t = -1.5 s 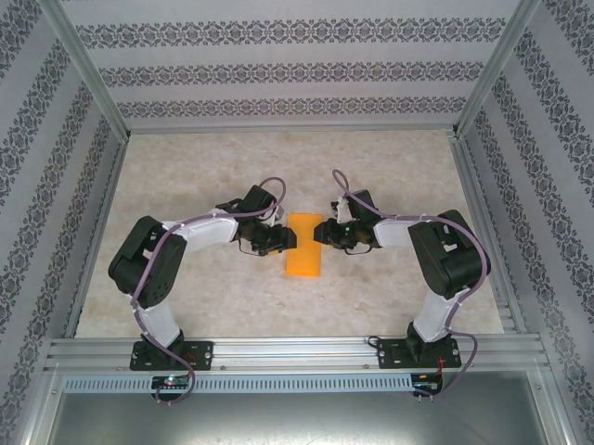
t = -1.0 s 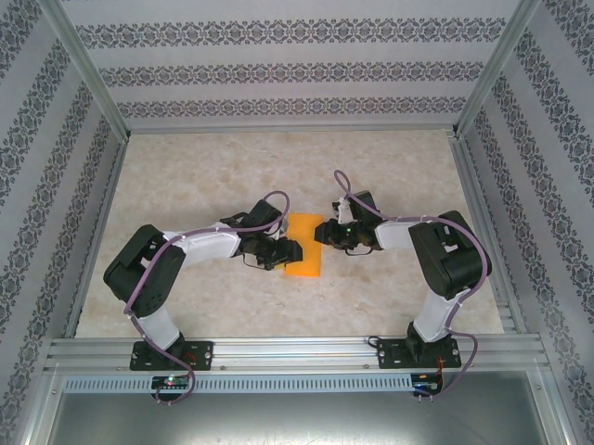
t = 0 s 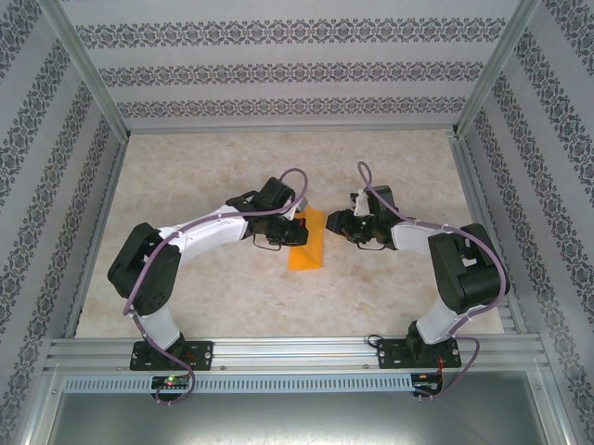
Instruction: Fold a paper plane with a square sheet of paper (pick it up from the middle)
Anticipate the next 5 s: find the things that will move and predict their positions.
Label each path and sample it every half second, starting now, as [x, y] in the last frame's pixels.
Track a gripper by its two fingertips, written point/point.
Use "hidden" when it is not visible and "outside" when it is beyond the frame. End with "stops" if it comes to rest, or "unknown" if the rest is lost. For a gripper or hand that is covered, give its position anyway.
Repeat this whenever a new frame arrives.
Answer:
orange paper sheet: [307, 237] [313, 238] [318, 239] [324, 239] [328, 238] [332, 238] stops
robot's left gripper: [306, 242]/[306, 242] [323, 246]/[324, 246] [328, 248]/[330, 249] [339, 243]/[345, 247] [347, 248]/[354, 252] [352, 248]/[359, 252] [357, 249]/[363, 253] [361, 249]/[366, 252] [355, 243]/[360, 246] [327, 231]/[332, 233] [324, 236]/[329, 237]
robot's right gripper: [325, 225]/[333, 230] [338, 221]/[346, 227] [344, 217]/[352, 224] [346, 213]/[354, 222] [354, 209]/[361, 219] [350, 213]/[356, 223] [358, 218]/[363, 229] [358, 222]/[361, 229] [360, 230]/[360, 230] [363, 234]/[363, 234] [369, 236]/[369, 236]

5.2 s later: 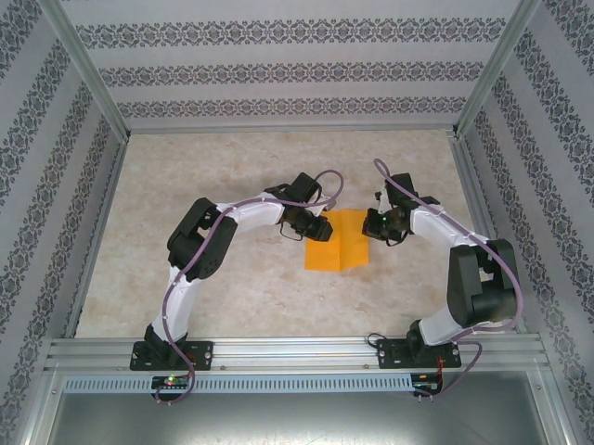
orange paper sheet: [337, 240] [334, 240] [331, 241] [329, 241] [325, 241] [322, 240] stops
robot's left gripper: [324, 236]/[329, 238] [324, 239]/[329, 240] [323, 239]/[327, 239] [324, 238]/[327, 238] [315, 232]/[319, 233] [308, 228]/[312, 228] [301, 233]/[304, 232] [297, 224]/[303, 222] [301, 219]/[308, 215] stops
robot's right gripper: [366, 233]/[366, 233] [354, 226]/[355, 226] [367, 231]/[368, 231] [349, 228]/[349, 228] [335, 228]/[335, 228] [325, 230]/[326, 230] [319, 234]/[319, 234] [314, 235]/[314, 235] [312, 238]/[315, 238] stops

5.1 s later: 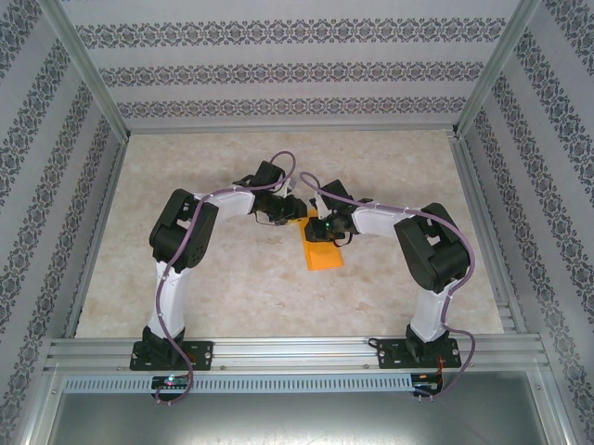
robot's right gripper: [308, 237]/[312, 237] [308, 237]/[312, 237] [308, 237]/[314, 237] [319, 220]/[326, 221] [317, 218]/[323, 219] [317, 217]/[322, 218] [317, 219]/[321, 219] [314, 219]/[319, 220] [313, 219]/[318, 220] [318, 210]/[326, 211] [320, 218]/[328, 219]

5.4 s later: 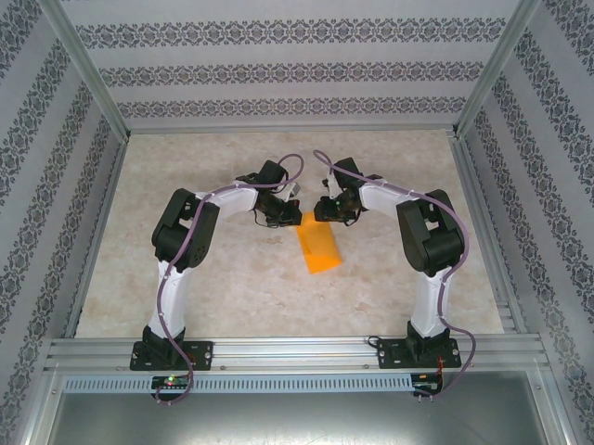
robot's left gripper: [299, 225]/[300, 225] [298, 226]/[298, 226] [298, 226]/[298, 226] [294, 224]/[298, 224] [292, 220]/[297, 220] [291, 220]/[296, 219] [287, 221]/[292, 221] [287, 223]/[291, 222] [293, 221]/[296, 220] stops

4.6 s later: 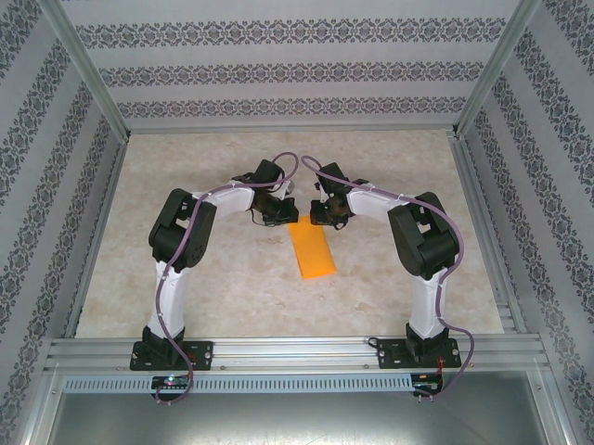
robot's right gripper: [315, 221]/[320, 221] [322, 220]/[329, 221] [310, 217]/[313, 218] [311, 225]/[314, 226] [310, 228]/[312, 229] [306, 236]/[308, 237] [303, 240]/[307, 242] [300, 240]/[303, 241] stops

